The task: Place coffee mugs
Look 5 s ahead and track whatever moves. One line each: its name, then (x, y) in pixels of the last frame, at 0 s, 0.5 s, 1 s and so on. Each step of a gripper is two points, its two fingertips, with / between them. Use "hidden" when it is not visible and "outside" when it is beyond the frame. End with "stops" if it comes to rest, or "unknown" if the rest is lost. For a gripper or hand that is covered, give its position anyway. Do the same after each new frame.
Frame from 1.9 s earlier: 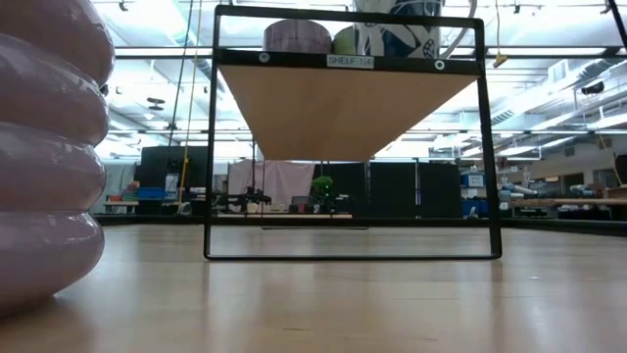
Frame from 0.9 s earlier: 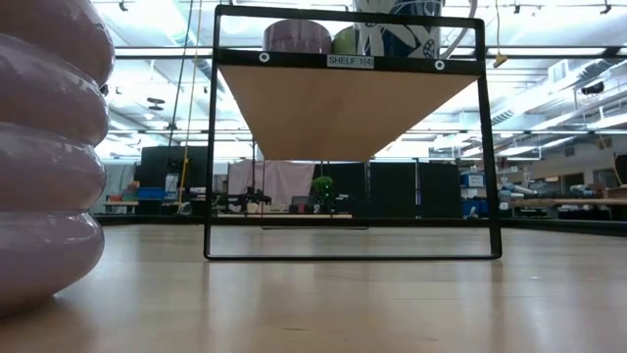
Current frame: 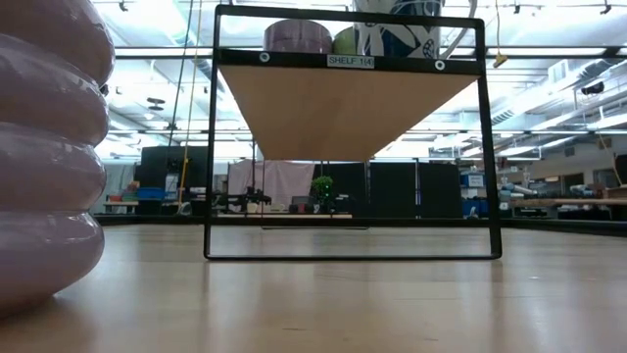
pink ribbed mug: (48, 151) (51, 136) (64, 61) (176, 27) (248, 19) (280, 20) (275, 26) (270, 29) (284, 27) stops

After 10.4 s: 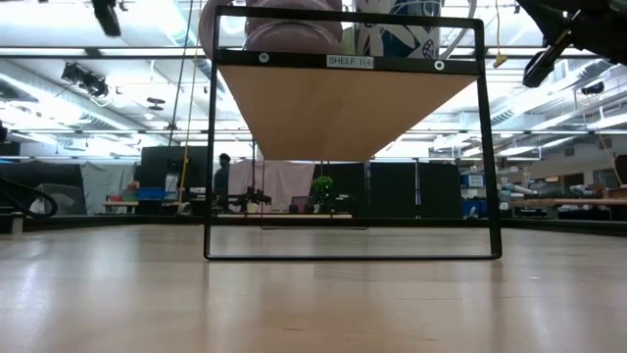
robot's left gripper: outside (153, 8)/outside (158, 29)/(153, 13) (168, 82)/(168, 78) (169, 91)/(169, 88) stops
robot's right gripper: outside outside outside outside outside outside outside outside (492, 64)/(492, 65) (497, 78)/(497, 79) (497, 78)/(497, 78)

